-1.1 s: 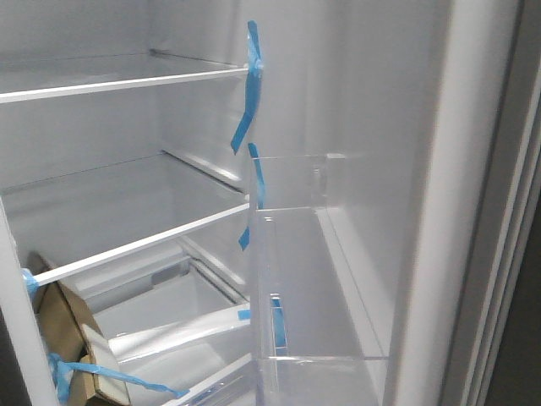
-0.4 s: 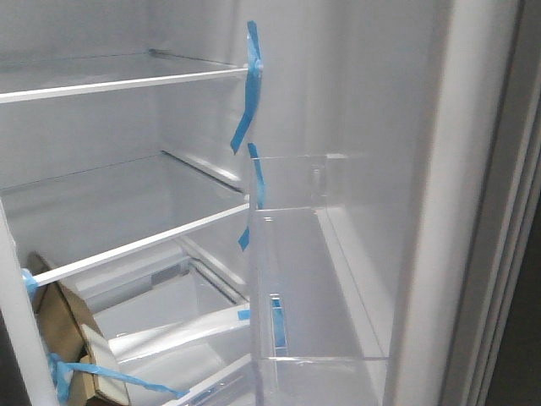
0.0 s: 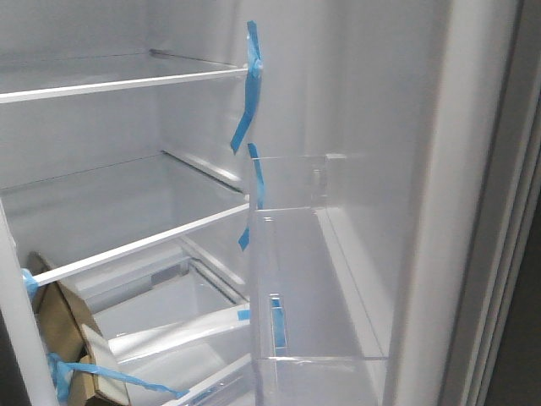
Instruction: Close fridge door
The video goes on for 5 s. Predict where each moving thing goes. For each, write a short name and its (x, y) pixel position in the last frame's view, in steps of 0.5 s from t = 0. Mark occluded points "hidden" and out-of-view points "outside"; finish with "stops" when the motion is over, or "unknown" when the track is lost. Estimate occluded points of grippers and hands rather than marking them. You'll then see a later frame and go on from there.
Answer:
dark gray fridge door: (406, 211) (406, 211) (397, 211) (329, 207) (260, 203) (191, 199) (187, 199) stops

